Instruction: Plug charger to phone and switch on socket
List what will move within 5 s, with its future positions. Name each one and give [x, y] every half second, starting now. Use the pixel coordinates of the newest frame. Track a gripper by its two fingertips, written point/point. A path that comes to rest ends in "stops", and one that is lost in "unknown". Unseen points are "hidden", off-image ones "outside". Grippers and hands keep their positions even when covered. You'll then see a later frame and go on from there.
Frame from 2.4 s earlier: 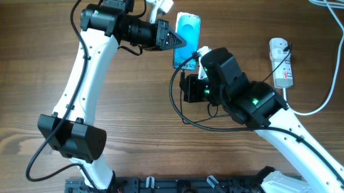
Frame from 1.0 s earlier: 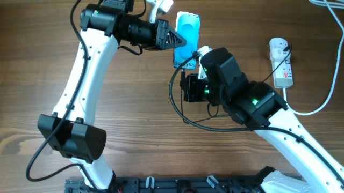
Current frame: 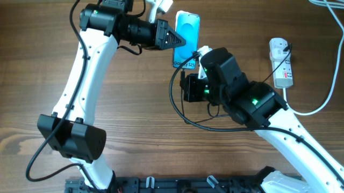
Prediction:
blue-screen smartphone: [186, 40] [185, 40] [185, 40] [185, 39] [183, 39] [180, 44] [177, 54] [180, 64] [180, 67] [177, 71] [174, 73]
robot's left gripper: [184, 42]/[184, 42] [183, 42]/[183, 42] [183, 42]/[183, 42] [183, 42]/[183, 42] [181, 41]/[181, 41] [176, 44]/[176, 44] [177, 57]/[177, 57] [179, 65]/[179, 65] [180, 68]/[180, 68] [174, 71]/[178, 70] [161, 76]/[173, 74]
robot's right gripper: [182, 82]/[183, 82] [182, 82]/[183, 82] [182, 81]/[182, 81] [182, 80]/[183, 80] [181, 77]/[181, 77] [177, 82]/[195, 81] [180, 91]/[207, 91] [189, 89]/[216, 91] [188, 89]/[215, 91] [188, 90]/[215, 92] [198, 95]/[226, 98]

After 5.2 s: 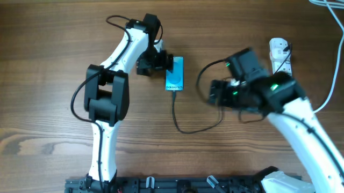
robot's left gripper: [150, 75]/[172, 72] [120, 40]/[150, 35] stops
robot's right gripper: [212, 95]/[242, 101] [303, 62]/[323, 83] [305, 56]/[323, 74] [294, 60]/[313, 76] [290, 63]/[308, 79] [289, 60]/[306, 77] [286, 63]/[303, 79] [291, 73]/[310, 95] [246, 100]/[272, 114] [245, 105]/[268, 125] [247, 104]/[271, 123]

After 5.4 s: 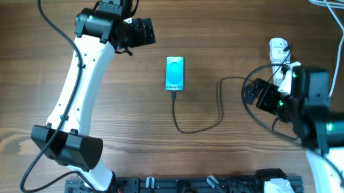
robot's left gripper: [121, 42]/[150, 36] [121, 41]/[150, 36] [121, 42]/[150, 36] [121, 41]/[150, 36] [121, 42]/[150, 36] [121, 41]/[150, 36] [121, 41]/[150, 36] [121, 42]/[150, 36] [121, 42]/[150, 36] [114, 47]/[144, 44] [115, 63]/[144, 60]
robot's right gripper: [247, 87]/[273, 98] [242, 90]/[269, 92] [242, 97]/[269, 93] [243, 97]/[273, 91] [243, 98]/[273, 93] [243, 100]/[273, 96] stops

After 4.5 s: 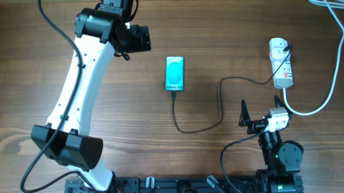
robot's left gripper: [114, 47]/[144, 44] [115, 63]/[144, 60] [108, 87]/[135, 83] [100, 95]/[130, 96] [94, 105]/[123, 104] [95, 105]/[123, 105] [93, 102]/[122, 103] [90, 97]/[120, 99] [86, 96]/[117, 97] [88, 104]/[117, 102] [88, 103]/[117, 102]

